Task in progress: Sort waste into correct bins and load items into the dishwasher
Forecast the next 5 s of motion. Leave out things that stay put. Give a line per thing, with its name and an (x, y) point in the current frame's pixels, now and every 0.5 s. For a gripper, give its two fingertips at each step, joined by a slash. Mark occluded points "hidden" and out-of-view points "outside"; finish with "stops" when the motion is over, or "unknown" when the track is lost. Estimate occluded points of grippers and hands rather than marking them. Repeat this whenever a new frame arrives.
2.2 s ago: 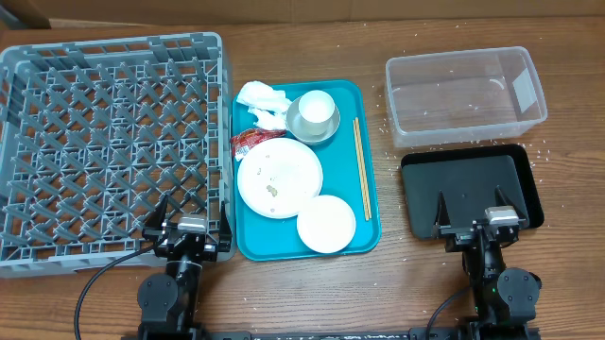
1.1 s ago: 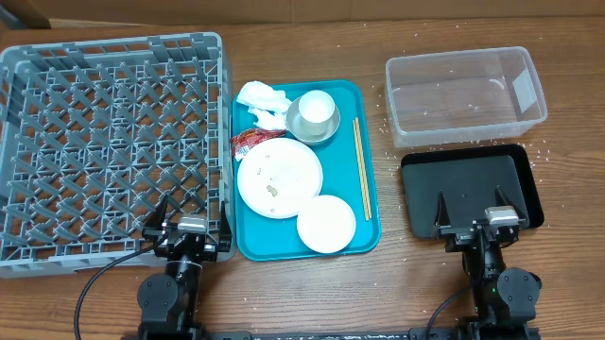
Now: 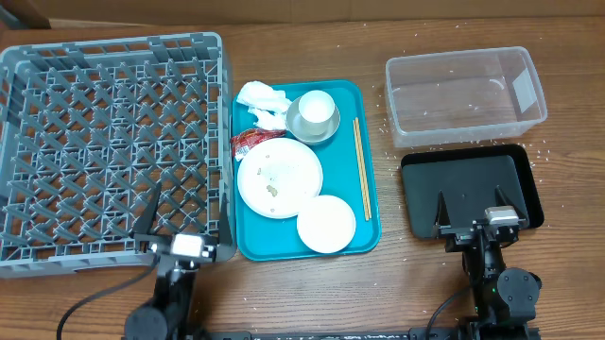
large crumpled white napkin: (263, 96) (263, 96) (263, 96) (263, 96) (263, 96) (263, 96) (263, 97) (263, 97) (265, 99) (272, 104) (273, 105)
small crumpled white napkin: (269, 119) (269, 119) (269, 119) (269, 119) (269, 119) (269, 119) (269, 119) (269, 119) (271, 120) (279, 123) (282, 123)
white cup: (316, 110) (316, 110) (316, 110) (316, 110) (316, 110) (316, 110) (316, 110) (316, 110) (317, 111) (325, 114) (328, 115)
grey bowl: (313, 120) (313, 120) (313, 120) (313, 120) (313, 120) (313, 120) (313, 120) (313, 120) (314, 120) (322, 123) (325, 124)
robot's left gripper: (163, 184)/(222, 193) (172, 152)/(233, 174) (204, 78)/(251, 108) (245, 65)/(285, 97) (251, 50)/(278, 66) (275, 78)/(276, 78) (285, 97)/(286, 97) (285, 100)/(285, 100) (288, 106)/(288, 106) (296, 111)/(296, 111) (289, 107)/(293, 108)

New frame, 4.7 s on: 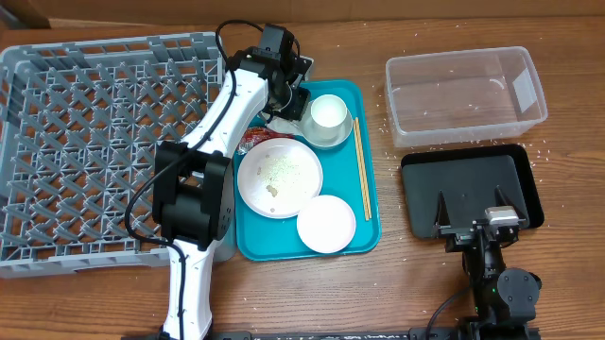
large crumpled white napkin: (275, 106) (271, 105) (271, 105) (271, 105) (270, 106) (294, 51) (386, 47) (445, 80) (432, 116) stops
robot's left gripper: (298, 111)/(298, 111) (275, 96)/(288, 99) (265, 82)/(289, 92) (267, 100)/(288, 109) (278, 104)/(278, 104) (287, 35)/(287, 35) (397, 36)/(397, 36) (443, 61)/(453, 75) (381, 45)/(408, 64) (235, 80)/(268, 93) (243, 106)/(268, 126)

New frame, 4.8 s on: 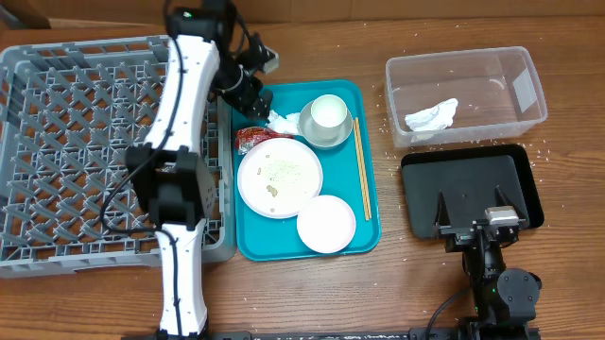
red snack wrapper: (260, 139) (261, 137) (263, 136) (266, 111) (273, 77) (366, 27) (440, 89) (458, 119) stops
robot's left gripper: (240, 99)/(267, 117) (250, 109)/(272, 131) (267, 125)/(270, 129) (271, 108)/(271, 108) (271, 68)/(271, 68) outside (455, 58)/(472, 78) (387, 38)/(410, 55) (239, 56)/(264, 59) (263, 100)/(282, 102) (269, 112)/(278, 112)

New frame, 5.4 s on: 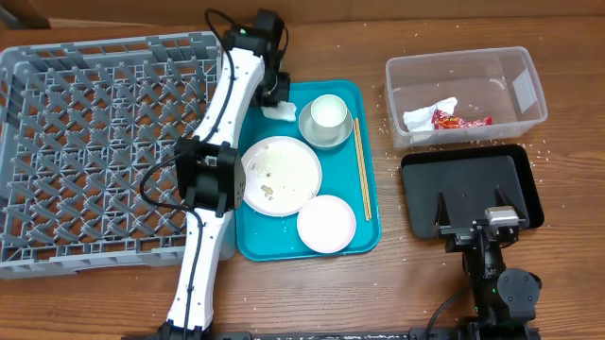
small crumpled white napkin: (278, 108) (357, 37) (416, 66) (418, 98) stops
robot's left gripper: (271, 101)/(271, 101) outside (432, 49)/(447, 59) (387, 34)/(417, 50) (196, 8)/(239, 3) (93, 59)/(132, 32) (78, 72)/(116, 39) (92, 66)/(128, 34) (102, 68)/(138, 36) (176, 52)/(213, 41) (295, 47)/(332, 58)
robot's right gripper: (441, 192)/(494, 188) (441, 192)/(494, 188) (441, 192)/(494, 188) (441, 192)/(494, 188) (441, 192)/(494, 188) (441, 192)/(494, 188) (435, 198)/(495, 177) (465, 210)/(542, 185) (433, 88)/(493, 47) (400, 27)/(431, 23) (565, 46)/(579, 96)

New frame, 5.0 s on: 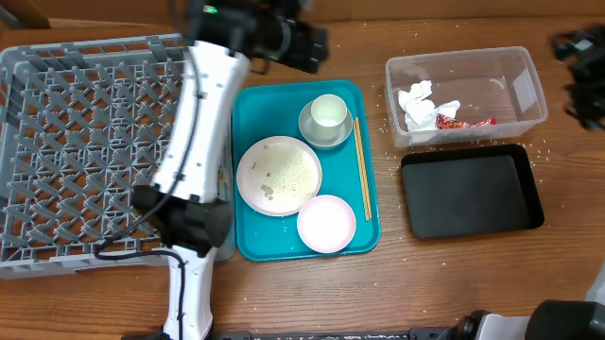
white cup: (328, 115) (328, 115) (328, 115) (328, 115) (328, 115) (328, 115) (273, 66) (179, 57) (159, 65) (159, 75) (159, 85)
robot's left gripper: (295, 47)/(332, 58) (325, 83)/(355, 95) (330, 110)/(354, 119) (335, 115)/(353, 123) (340, 119)/(347, 122) (342, 118)/(343, 118) (298, 60)/(298, 60) (157, 44)/(157, 43) (131, 55)/(131, 55) (141, 71)/(141, 71) (148, 75)/(148, 75)
robot's right gripper: (565, 46)/(579, 96) outside stops

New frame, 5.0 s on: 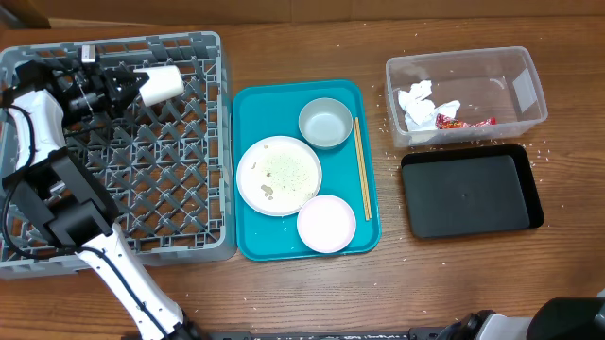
white cup: (159, 85) (166, 85) (167, 86) (161, 88) (150, 102) (151, 104) (151, 104) (150, 106) (145, 113) stops
robot's left gripper: (148, 75)/(148, 75) (154, 75)/(154, 75) (157, 78)/(157, 77) (149, 89)/(148, 85) (133, 128)/(140, 115) (115, 88)/(115, 88) (173, 65)/(173, 65) (157, 88)/(157, 88) (137, 110)/(137, 109) (178, 60)/(188, 56) (313, 103)/(334, 106)

